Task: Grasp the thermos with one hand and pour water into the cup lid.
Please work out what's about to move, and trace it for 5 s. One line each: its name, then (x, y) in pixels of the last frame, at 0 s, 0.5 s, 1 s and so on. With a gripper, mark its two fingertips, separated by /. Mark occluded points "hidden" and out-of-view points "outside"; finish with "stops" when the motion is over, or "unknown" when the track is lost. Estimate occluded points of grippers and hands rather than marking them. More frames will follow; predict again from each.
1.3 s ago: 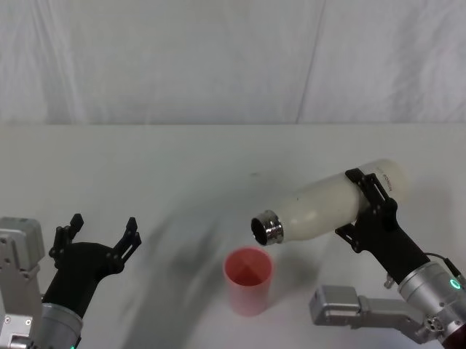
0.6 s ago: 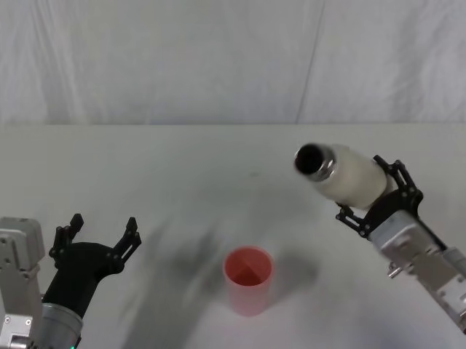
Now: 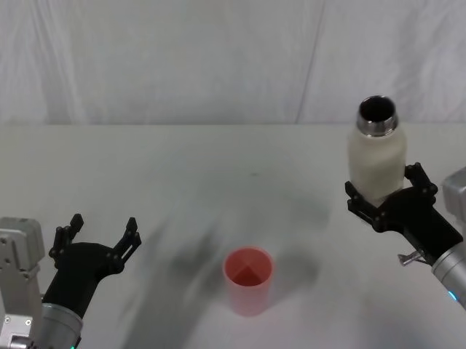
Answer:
cream thermos bottle: (376, 156) (387, 163) (381, 169) (383, 169) (381, 170) (376, 173) (373, 176) (373, 176) (373, 177) (373, 177) (369, 180)
robot's right gripper: (348, 180)/(392, 158) (355, 178)/(396, 164) (349, 185)/(389, 172) (353, 184)/(392, 173) (352, 182)/(391, 173) (346, 184)/(384, 177) (343, 187)/(381, 180) (343, 187)/(382, 179) (344, 188)/(383, 180) (345, 195)/(384, 187) (342, 204)/(381, 195)

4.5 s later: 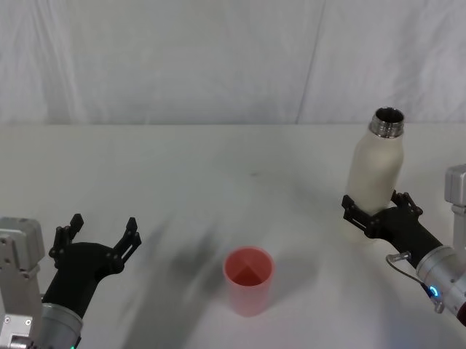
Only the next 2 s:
robot's right gripper: (345, 195)/(384, 187) (342, 204)/(381, 195) (347, 210)/(387, 201) (359, 205)/(403, 195) (358, 212)/(405, 201)

